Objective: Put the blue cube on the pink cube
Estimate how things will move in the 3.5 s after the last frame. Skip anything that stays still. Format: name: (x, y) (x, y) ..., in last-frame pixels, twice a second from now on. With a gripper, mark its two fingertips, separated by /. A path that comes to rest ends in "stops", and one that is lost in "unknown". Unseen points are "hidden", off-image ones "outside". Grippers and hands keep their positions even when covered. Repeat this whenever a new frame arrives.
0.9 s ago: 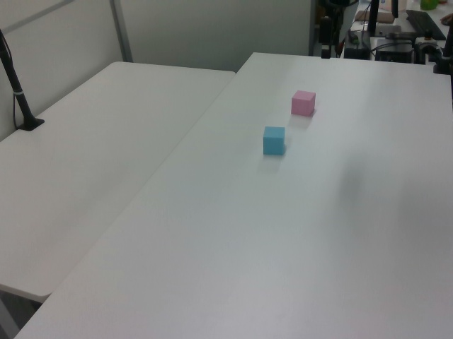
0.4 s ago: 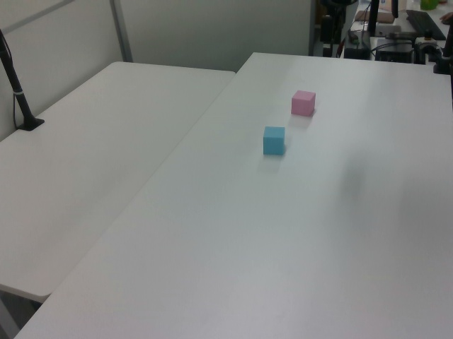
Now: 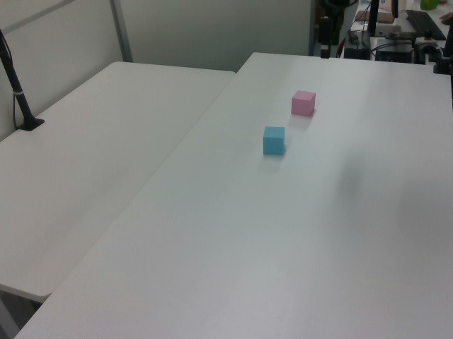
blue cube: (274, 141) (274, 141) (274, 141) (274, 141) (285, 107) (300, 83) (305, 84) (305, 85)
robot gripper: (325, 57)/(332, 45) (296, 104)/(302, 89) (277, 138)/(282, 122) (274, 149)/(277, 134) (284, 113)/(288, 102) (298, 89)/(304, 78) (302, 84)/(310, 72) (308, 62)/(320, 49)

